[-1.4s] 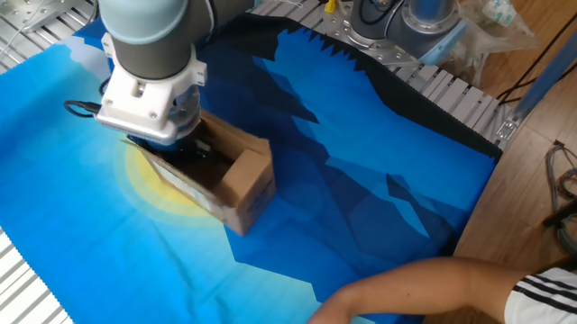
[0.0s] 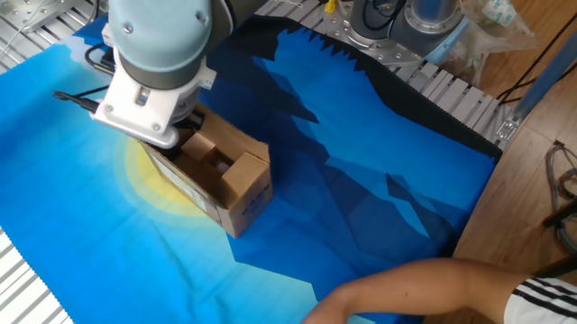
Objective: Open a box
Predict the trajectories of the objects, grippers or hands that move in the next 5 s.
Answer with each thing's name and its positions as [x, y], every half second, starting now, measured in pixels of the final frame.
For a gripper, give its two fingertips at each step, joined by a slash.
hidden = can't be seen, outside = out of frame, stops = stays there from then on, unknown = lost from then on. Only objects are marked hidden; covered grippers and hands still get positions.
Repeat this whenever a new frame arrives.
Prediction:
brown cardboard box: [199, 168] [199, 168] [199, 168] [199, 168] [203, 171] [203, 171] [203, 171] [203, 171] [206, 173] [213, 176] [218, 178]
gripper: [163, 118]/[162, 118] [157, 111]/[156, 111] [152, 114]/[151, 114] [156, 131]/[156, 130] [160, 133]/[160, 133] [168, 136]/[167, 136] [190, 156]/[189, 156] [205, 172]/[204, 172] [222, 184]/[221, 184] [242, 189]/[241, 188] [255, 184]/[254, 184]

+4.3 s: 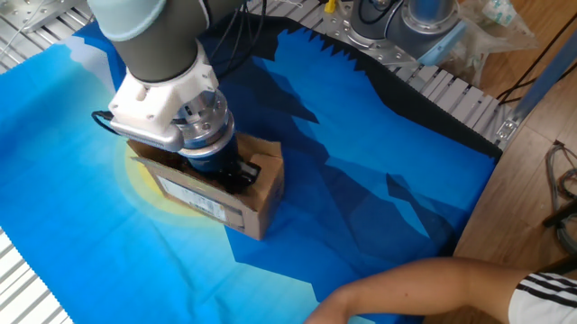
gripper: [237, 189]/[236, 189] [249, 186]/[248, 185] [266, 184]/[265, 184] [287, 195]/[286, 195] [293, 207]/[292, 207] [289, 214]/[288, 213] [289, 207]/[289, 207] [290, 199]/[289, 198] [268, 173]/[267, 173] [229, 163]/[228, 162] [217, 163]/[217, 163]

